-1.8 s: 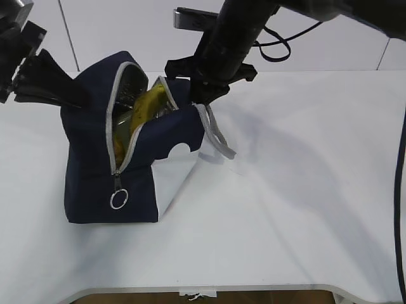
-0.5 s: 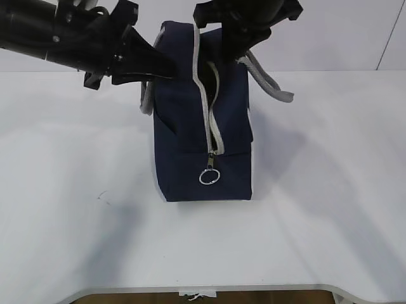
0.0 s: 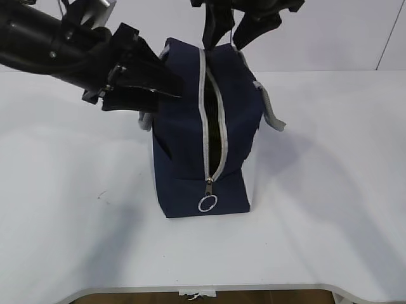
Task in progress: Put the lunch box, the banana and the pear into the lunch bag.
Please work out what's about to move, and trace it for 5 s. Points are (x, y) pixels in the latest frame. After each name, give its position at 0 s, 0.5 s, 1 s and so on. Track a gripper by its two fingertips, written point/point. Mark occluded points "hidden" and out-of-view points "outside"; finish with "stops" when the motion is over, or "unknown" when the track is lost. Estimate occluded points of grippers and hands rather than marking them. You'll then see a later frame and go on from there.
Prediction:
robot's left gripper: (164, 105)/(181, 89) (124, 113)/(141, 104) (71, 118)/(93, 119) (51, 98)/(73, 100) stops
robot's right gripper: (210, 47)/(236, 46) (215, 22)/(244, 24) (227, 24)/(256, 21) (213, 48)/(244, 39) (237, 110)/(265, 92) (222, 147)/(247, 128) (218, 207)/(240, 188) (208, 229)/(229, 212) (197, 214)/(218, 199) (187, 220)/(208, 202) (198, 211)/(219, 197)

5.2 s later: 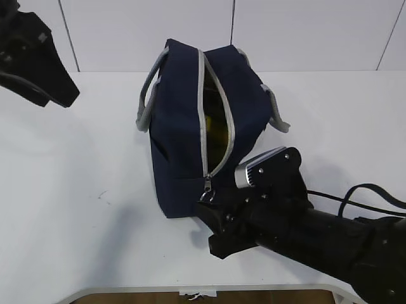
navy lunch bag: (206, 129) (206, 129) (206, 129) (206, 129) (206, 129) (204, 129) (205, 128) (203, 122) (194, 114) (188, 109) (187, 108)
robot's left gripper: (52, 99)/(73, 100) (52, 99)/(73, 100) (52, 99)/(73, 100) (52, 99)/(73, 100) (52, 99)/(73, 100) (55, 98)/(76, 98) (61, 98)/(81, 96) (62, 97)/(82, 96) (62, 97)/(82, 96) (106, 86)/(127, 87) (119, 62)/(141, 62)
robot's right gripper: (200, 208)/(222, 195) (188, 218)/(209, 202) (192, 215)/(207, 203) (200, 207)/(206, 203) (205, 206)/(205, 206) (211, 189)/(211, 189) (215, 169)/(215, 169) (204, 112)/(204, 112) (188, 28)/(188, 28) (184, 30)/(184, 30) (183, 31)/(184, 31)

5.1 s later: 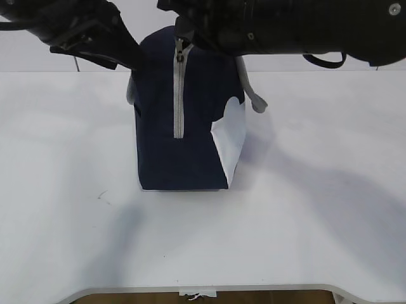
navy lunch bag: (187, 108) (188, 111) (185, 118) (178, 128) (171, 133) (168, 134) (166, 135) (167, 136) (167, 138) stops
robot's left gripper: (120, 60)/(142, 61) (138, 71)/(154, 70) (143, 87)/(143, 87) (115, 111)/(115, 111) (112, 110)/(112, 110) (108, 114)/(108, 114) (106, 116)/(106, 116) (109, 116)/(109, 116) (115, 108)/(118, 109) (126, 76)/(151, 74) (149, 72)/(172, 68)
robot's right gripper: (183, 31)/(184, 31) (184, 34)/(184, 34) (184, 38)/(184, 38) (182, 34)/(182, 34) (210, 19)/(210, 20) (210, 20)/(211, 20) (208, 33)/(208, 33) (207, 43)/(207, 43) (203, 50)/(203, 50) (200, 53)/(200, 53) (199, 53)/(199, 53)

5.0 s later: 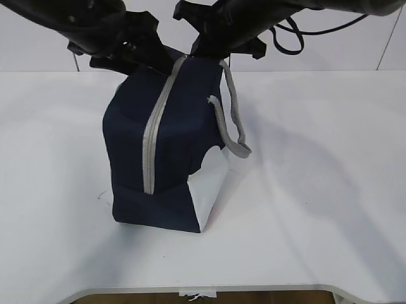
navy lunch bag: (166, 140) (165, 140) (158, 142) (150, 145) (143, 147) (143, 149) (143, 151) (143, 152) (144, 153) (141, 153) (139, 153)
robot's left gripper: (148, 72)/(171, 68) (160, 76)/(161, 76) (152, 84)/(152, 84) (146, 81)/(146, 81) (143, 71)/(143, 71) (143, 75)/(144, 75) (143, 76)/(143, 76) (142, 78)/(142, 78) (143, 80)/(144, 81) (140, 80)/(143, 80) (127, 82)/(150, 84)
robot's right gripper: (199, 53)/(199, 53) (199, 50)/(199, 50) (201, 37)/(202, 37) (223, 58)/(223, 58) (227, 84)/(227, 84) (228, 91)/(228, 91) (228, 92)/(228, 92) (226, 83)/(242, 87) (258, 82)/(280, 80) (257, 75)/(280, 71) (261, 55)/(285, 52)

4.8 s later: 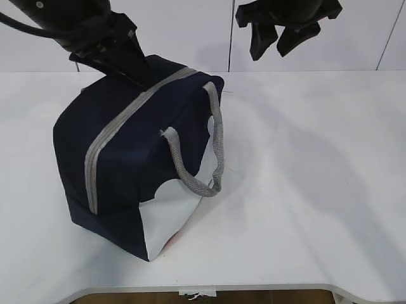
robot's left gripper: (133, 77)/(151, 79) (119, 87)/(143, 89) (75, 73)/(101, 78) outside/(0, 60) outside stops
robot's right gripper: (257, 56)/(281, 53) (271, 67)/(297, 63) (295, 64)/(323, 60) (346, 88)/(378, 83) outside outside stops

